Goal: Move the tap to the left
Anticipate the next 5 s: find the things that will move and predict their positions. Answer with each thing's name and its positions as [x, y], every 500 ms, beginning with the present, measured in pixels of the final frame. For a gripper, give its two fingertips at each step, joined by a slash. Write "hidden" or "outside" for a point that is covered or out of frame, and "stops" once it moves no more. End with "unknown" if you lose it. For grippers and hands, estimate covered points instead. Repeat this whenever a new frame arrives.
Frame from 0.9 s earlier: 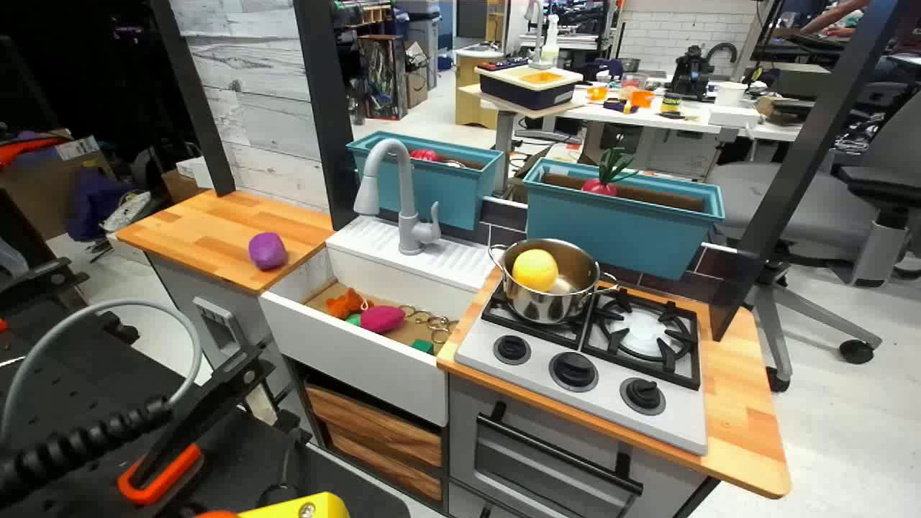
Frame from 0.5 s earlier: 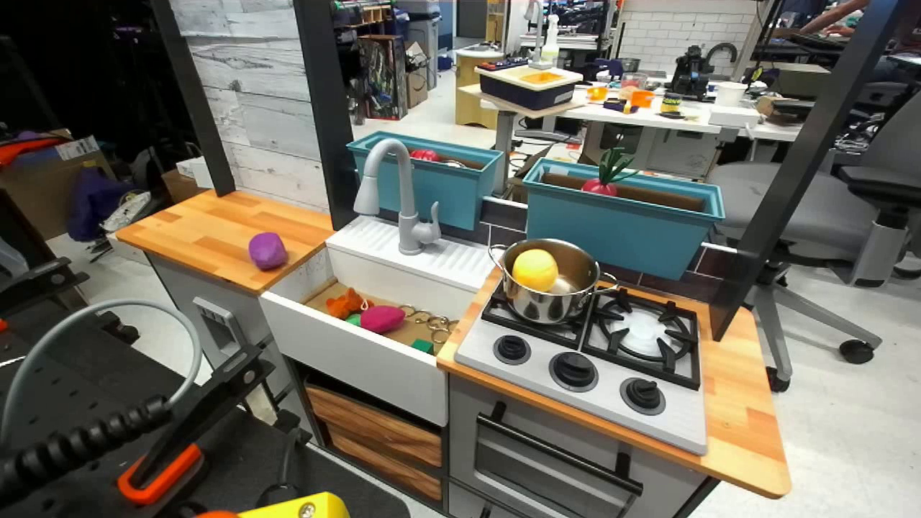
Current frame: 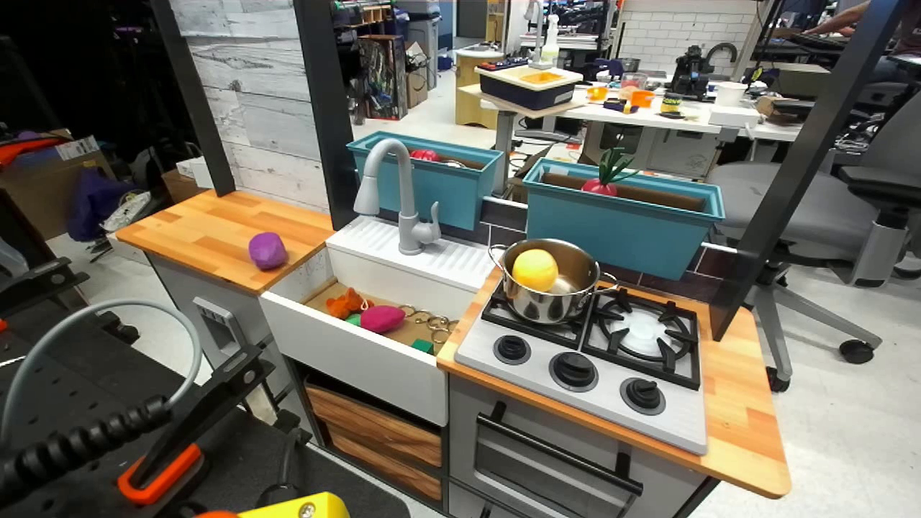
gripper: outside outside [112, 2]/[69, 7] [246, 113]/[204, 102] [331, 168]/[292, 154] [362, 199]/[324, 190] [371, 206]/[334, 200] [368, 198]/[330, 195] [364, 197]/[326, 192] [323, 182]/[285, 170] [304, 176]/[264, 165]

